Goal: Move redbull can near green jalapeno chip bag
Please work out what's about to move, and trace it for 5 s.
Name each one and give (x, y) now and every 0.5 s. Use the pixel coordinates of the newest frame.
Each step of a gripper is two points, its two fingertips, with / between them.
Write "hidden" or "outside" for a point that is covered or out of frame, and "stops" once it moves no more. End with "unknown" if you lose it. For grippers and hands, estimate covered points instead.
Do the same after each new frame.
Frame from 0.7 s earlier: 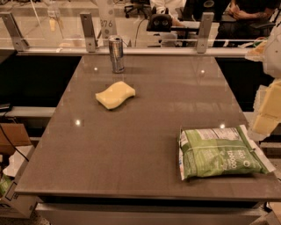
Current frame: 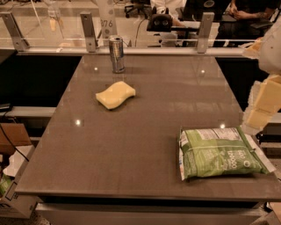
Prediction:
robot gripper with yellow fingers: (247, 130)/(240, 52) (227, 115)/(226, 47) (207, 99)/(211, 43) (187, 87)/(195, 38) (169, 81)/(176, 35) (153, 75)/(160, 34) (139, 70)/(148, 33) (127, 66)/(137, 32) (117, 62)/(128, 32) (110, 59)/(122, 30) (104, 57)/(116, 32)

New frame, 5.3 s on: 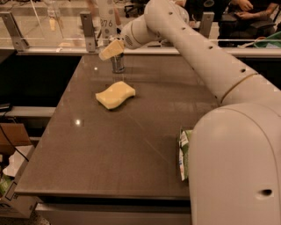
silver Red Bull can: (117, 54) (117, 54) (124, 52) (138, 51) (157, 56) (175, 61) (190, 72) (198, 84) (203, 93) (206, 99) (208, 102)
robot gripper with yellow fingers: (101, 56)/(111, 33) (105, 51)/(108, 43) (114, 47)/(116, 42) (127, 45)/(130, 40) (146, 50)/(148, 43) (164, 54)/(167, 47) (177, 65)/(181, 57) (186, 77)/(190, 69) (191, 87)/(196, 78) (194, 93)/(199, 83) (196, 97)/(201, 87)

